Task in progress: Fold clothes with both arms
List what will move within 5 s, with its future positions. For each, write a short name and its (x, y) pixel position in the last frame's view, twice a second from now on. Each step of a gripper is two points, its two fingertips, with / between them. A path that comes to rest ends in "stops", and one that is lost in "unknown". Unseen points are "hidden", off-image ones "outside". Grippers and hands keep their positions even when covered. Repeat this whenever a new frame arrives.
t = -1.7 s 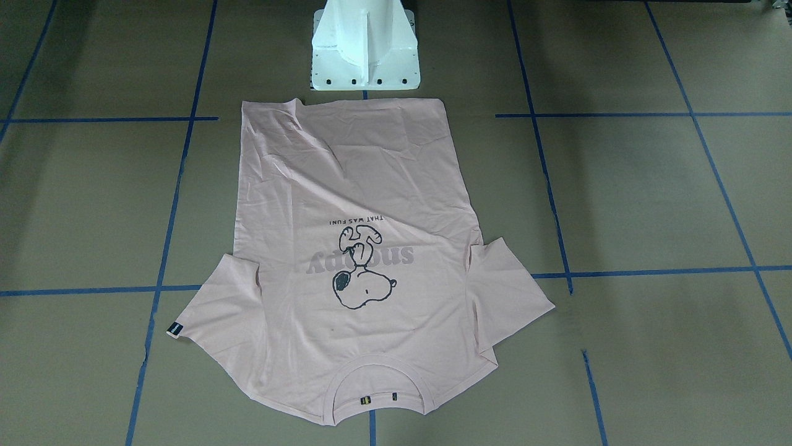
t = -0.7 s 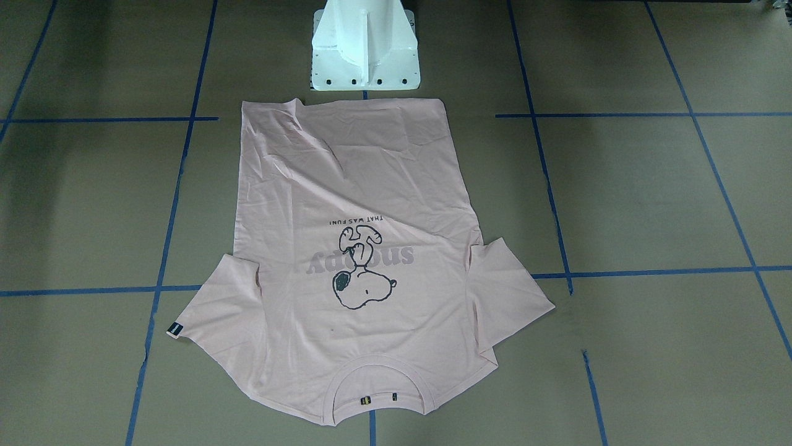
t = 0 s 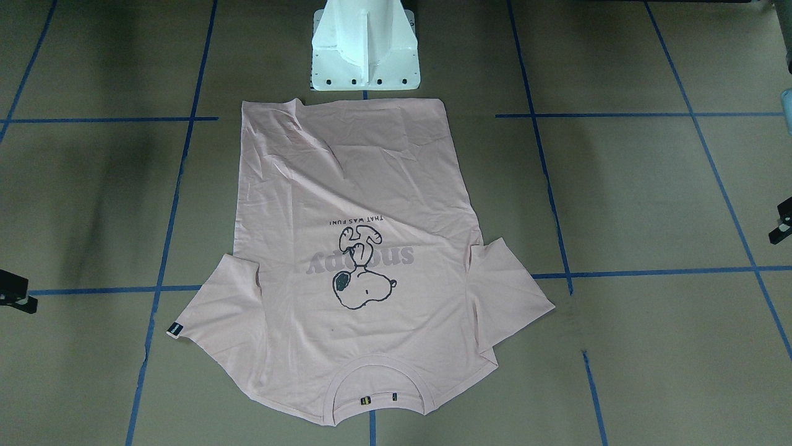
robot's left gripper: outside/(775, 240) outside/(753, 257) outside/(739, 275) stops
robot's right gripper: (33, 309)/outside (151, 326)/(99, 335) (189, 331)/(141, 337) (203, 320)/(157, 326) (199, 323)/(159, 328) (193, 329)/(160, 333) (183, 332)/(170, 334) (187, 329)/(159, 334) (188, 327)/(157, 332) (176, 330)/(173, 330) (184, 325)/(183, 326)

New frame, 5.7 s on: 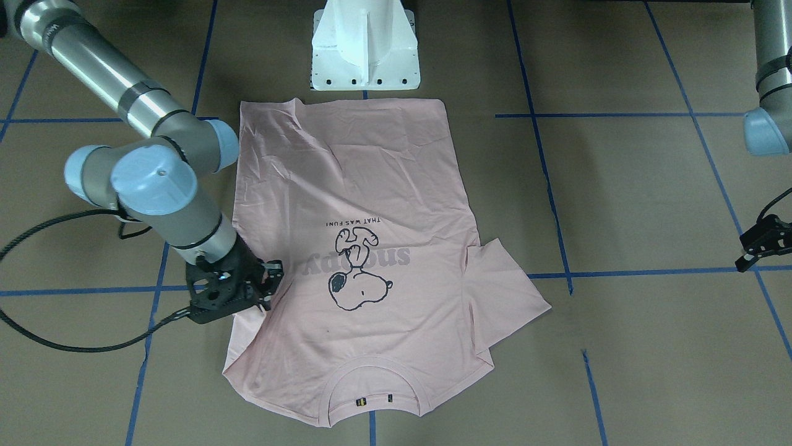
robot's left gripper: outside/(740, 269) outside/(741, 266) (787, 287)/(734, 274) (671, 289)/(627, 288) (576, 280)/(538, 286) (563, 291)/(525, 299) (562, 295)/(527, 303) (562, 297)/(527, 305) (552, 301)/(526, 307) (544, 303)/(530, 306) (527, 303)/(526, 303)
robot's right gripper: (271, 309)/(270, 309) (320, 329)/(309, 332) (336, 312)/(296, 323) (277, 263)/(225, 265) (222, 254)/(167, 255) stops

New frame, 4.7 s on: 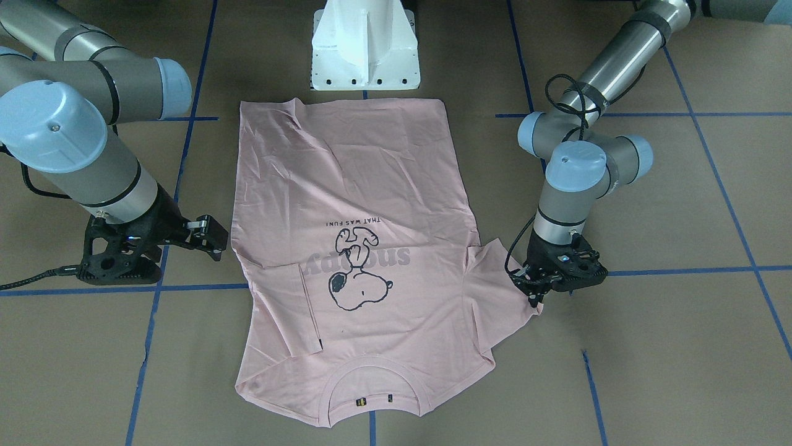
robot's left gripper: (536, 304)/(530, 305) (515, 295)/(515, 295) (454, 293)/(453, 293) (416, 316)/(412, 317) (439, 289)/(398, 296) (488, 218)/(442, 216) (512, 179)/(466, 174) (508, 172)/(464, 169) stops
robot's right gripper: (218, 256)/(163, 258) (216, 258)/(161, 259) (213, 258)/(159, 260) (213, 257)/(159, 259) (215, 255)/(161, 257) (207, 208)/(161, 209) (245, 131)/(205, 129) (271, 106)/(234, 105) (268, 109)/(232, 107) stops

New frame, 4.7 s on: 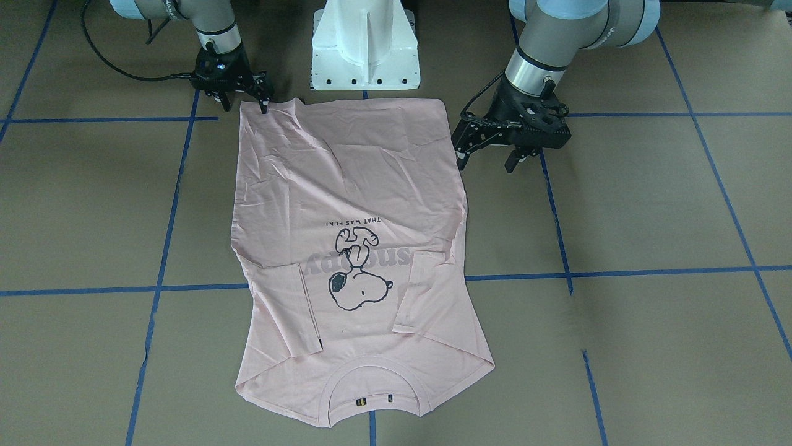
pink Snoopy T-shirt: (355, 259) (355, 259) (355, 259) (355, 259) (355, 259) (355, 259) (355, 259) (355, 259) (355, 259) (359, 247) (369, 218)
robot's left gripper: (505, 171)/(461, 168) (505, 171)/(461, 168) (505, 172)/(461, 169) (497, 164)/(455, 163) (462, 113)/(428, 123) (455, 103)/(427, 116) (454, 104)/(427, 117) (451, 106)/(429, 116) (437, 111)/(437, 111) (438, 106)/(438, 106) (458, 88)/(457, 88)
robot's right gripper: (265, 112)/(230, 110) (261, 113)/(237, 111) (250, 114)/(249, 114) (254, 113)/(253, 113) (254, 117)/(253, 117) (261, 118)/(260, 118) (261, 118)/(260, 118) (260, 119)/(259, 119) (259, 120)/(258, 120) (260, 117)/(259, 117) (269, 95)/(268, 95)

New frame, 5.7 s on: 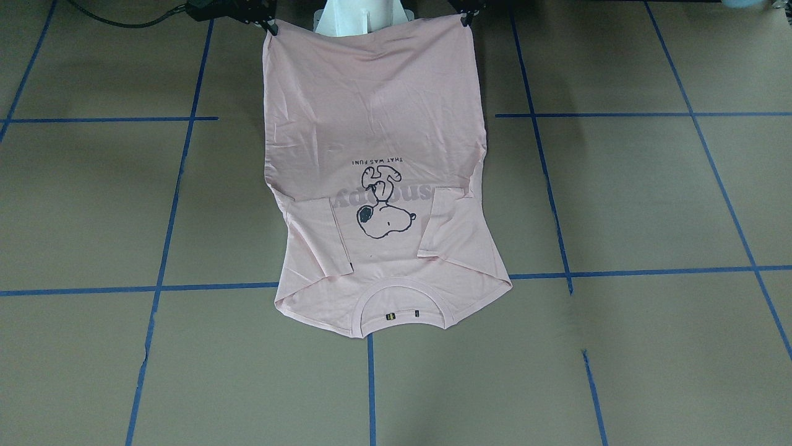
pink Snoopy T-shirt: (381, 181) (382, 199) (389, 230) (390, 242) stops
robot's left gripper: (465, 26)/(465, 26) (478, 59)/(477, 59) (508, 147)/(508, 147) (525, 222)/(524, 222) (528, 262)/(528, 262) (526, 268)/(521, 269) (541, 258)/(501, 268) (521, 231)/(477, 238) (505, 217)/(461, 223) (500, 214)/(457, 218) (500, 213)/(457, 218)
robot's right gripper: (275, 34)/(275, 34) (275, 80)/(274, 81) (275, 183)/(274, 183) (277, 274)/(276, 274) (291, 298)/(290, 298) (299, 297)/(295, 297) (317, 284)/(279, 288) (297, 229)/(253, 230) (281, 202)/(240, 199) (290, 189)/(250, 188) (294, 185)/(256, 185)

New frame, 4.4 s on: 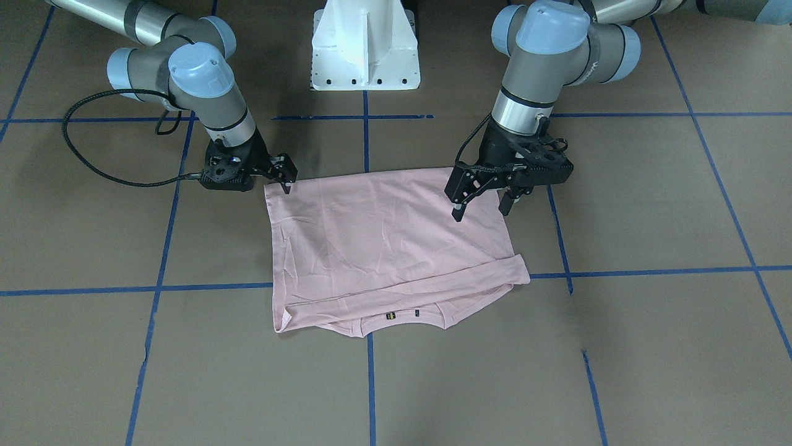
pink Snoopy T-shirt: (392, 248) (392, 248) (392, 248) (392, 248) (375, 236) (350, 218) (329, 202) (313, 188) (302, 177) stops
robot's left gripper: (501, 214)/(457, 219) (500, 213)/(457, 218) (500, 213)/(457, 218) (500, 213)/(457, 218) (500, 213)/(457, 218) (500, 213)/(457, 218) (498, 212)/(454, 217) (486, 205)/(443, 209) (456, 157)/(419, 166) (433, 123)/(401, 137) (433, 128)/(404, 143)
robot's right gripper: (288, 191)/(248, 189) (294, 185)/(256, 184) (291, 188)/(261, 187) (287, 188)/(268, 188) (278, 189)/(275, 189) (255, 163)/(254, 163) (223, 108)/(221, 108) (231, 79)/(212, 79) (248, 92)/(208, 94) (249, 105)/(209, 109) (253, 109)/(213, 113)

